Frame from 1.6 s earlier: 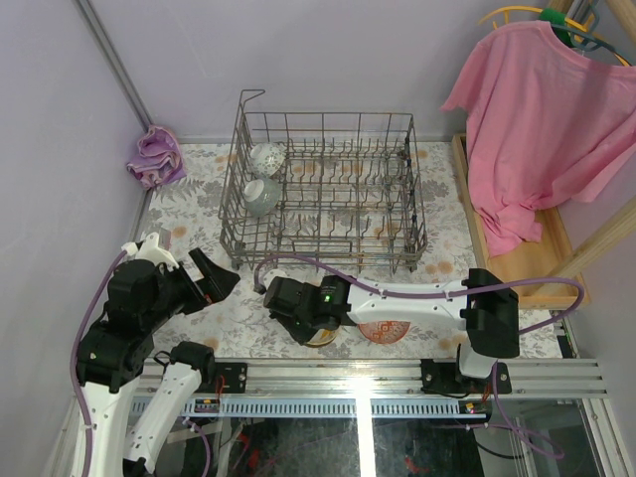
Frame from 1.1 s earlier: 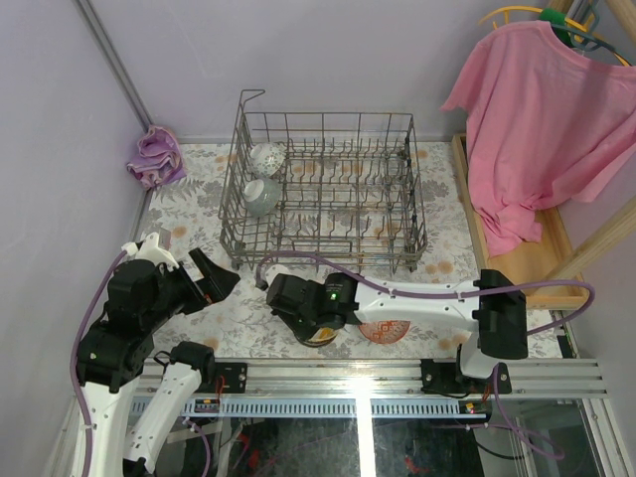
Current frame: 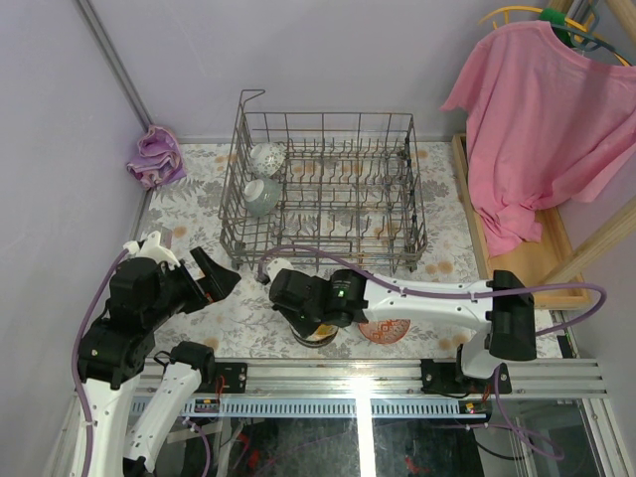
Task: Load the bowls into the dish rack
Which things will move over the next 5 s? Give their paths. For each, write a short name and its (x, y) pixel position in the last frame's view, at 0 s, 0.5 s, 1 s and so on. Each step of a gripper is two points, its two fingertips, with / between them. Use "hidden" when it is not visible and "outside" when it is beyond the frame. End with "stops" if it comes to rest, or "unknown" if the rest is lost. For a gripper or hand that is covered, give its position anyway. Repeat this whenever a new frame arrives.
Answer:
white bowl with orange flowers: (314, 321) (314, 321) (313, 321) (313, 322) (313, 323) (312, 323) (308, 254) (303, 182) (275, 186) (257, 197) (248, 209)
right gripper: (307, 336)/(302, 335) (305, 336)/(301, 334) (303, 336)/(299, 334) (302, 339)/(296, 339) (301, 343)/(295, 347) (303, 346)/(299, 346) (297, 270)/(296, 268) (291, 190)/(292, 187) (265, 184)/(268, 184) (249, 192)/(252, 194) (242, 203)/(245, 206)

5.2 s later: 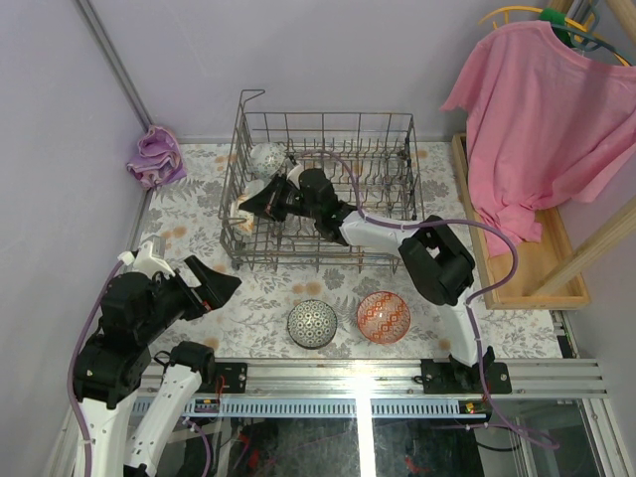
white bowl with orange flowers: (244, 215) (246, 219) (247, 223) (249, 227) (255, 227) (258, 226) (259, 229) (258, 235) stops
right gripper: (238, 207)/(241, 210) (239, 210)/(242, 213) (240, 213)/(243, 216) (241, 216)/(244, 219) (249, 217)/(252, 220) (258, 220)/(262, 224) (270, 226)/(274, 229) (277, 229)/(284, 234) (303, 236)/(313, 239) (332, 253)/(345, 256) (368, 313)/(384, 314)

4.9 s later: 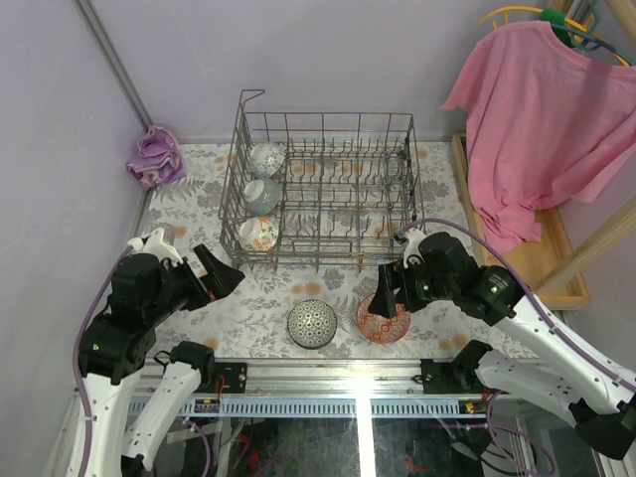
right gripper: (369, 310)/(388, 312) (362, 335)/(358, 330) (347, 360)/(327, 348) (319, 369)/(299, 354) (306, 366)/(291, 352) (306, 358)/(294, 349) (305, 354)/(296, 347) (305, 349)/(297, 343) (307, 340)/(297, 337) (305, 345)/(293, 343) (304, 346)/(294, 344)

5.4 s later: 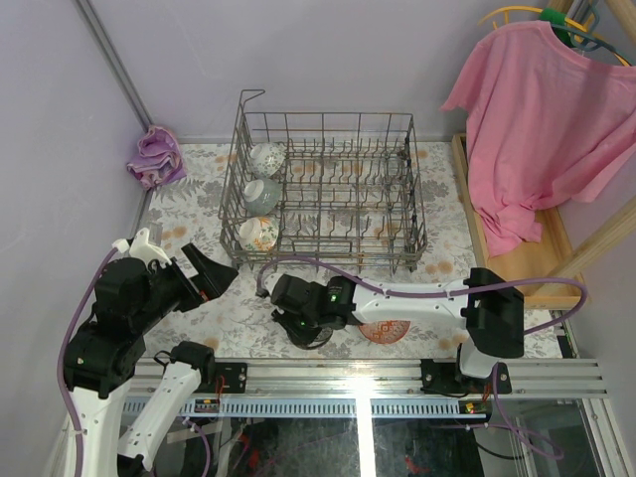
black-and-white patterned bowl: (309, 325) (310, 318) (311, 311) (314, 311) (316, 311) (320, 312) (314, 299) (305, 282) (304, 236) (308, 172) (306, 153)
right gripper: (307, 344)/(300, 342) (311, 339)/(304, 337) (314, 334)/(308, 332) (317, 336)/(310, 333) (319, 337)/(313, 335) (321, 339)/(315, 336) (310, 324)/(307, 322) (294, 305)/(296, 303) (290, 250)/(294, 251) (295, 174)/(298, 176) (294, 150)/(297, 153)

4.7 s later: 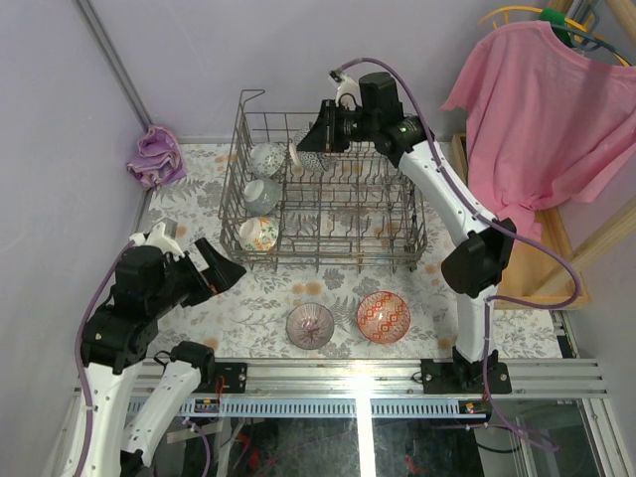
black-and-white patterned bowl: (310, 150) (305, 154) (299, 158) (300, 158) (308, 157) (311, 158) (312, 159) (312, 159) (321, 154) (333, 148) (335, 155)
right gripper: (296, 148)/(299, 151) (293, 152)/(296, 154) (289, 155)/(292, 157) (292, 153)/(295, 155) (300, 151)/(303, 154) (303, 152)/(306, 154) (305, 153)/(308, 155) (305, 153)/(308, 155) (314, 148)/(317, 150) (326, 142)/(329, 145) (329, 148)/(331, 151)

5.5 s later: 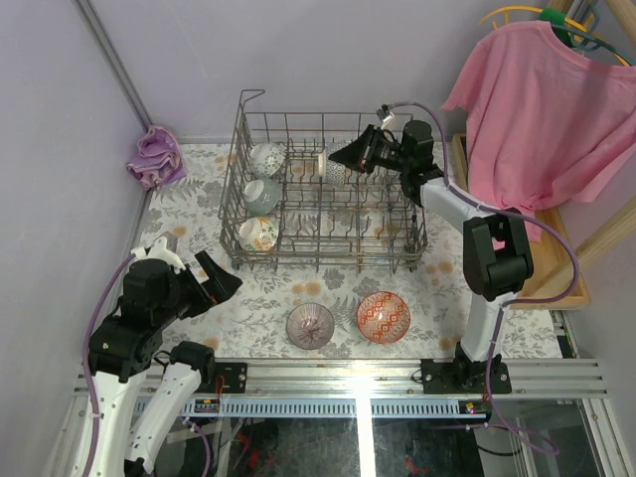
black-and-white patterned bowl: (333, 163) (335, 161) (337, 158) (334, 275) (318, 316) hidden hidden (310, 323) stops
left gripper: (242, 282)/(236, 285) (243, 282)/(236, 285) (244, 282)/(236, 285) (245, 283)/(237, 286) (244, 285)/(237, 288) (241, 287)/(234, 290) (240, 287)/(233, 290) (246, 285)/(237, 288) (248, 281)/(237, 284) (263, 259)/(252, 265) (285, 256)/(273, 264)
right gripper: (328, 157)/(331, 160) (329, 156)/(332, 158) (331, 154)/(334, 156) (326, 290)/(331, 291) (324, 339)/(320, 336) (303, 353)/(298, 350) (300, 354)/(289, 347) (308, 336)/(290, 320) (360, 280)/(378, 276) (367, 269)/(388, 266) (369, 265)/(390, 262)

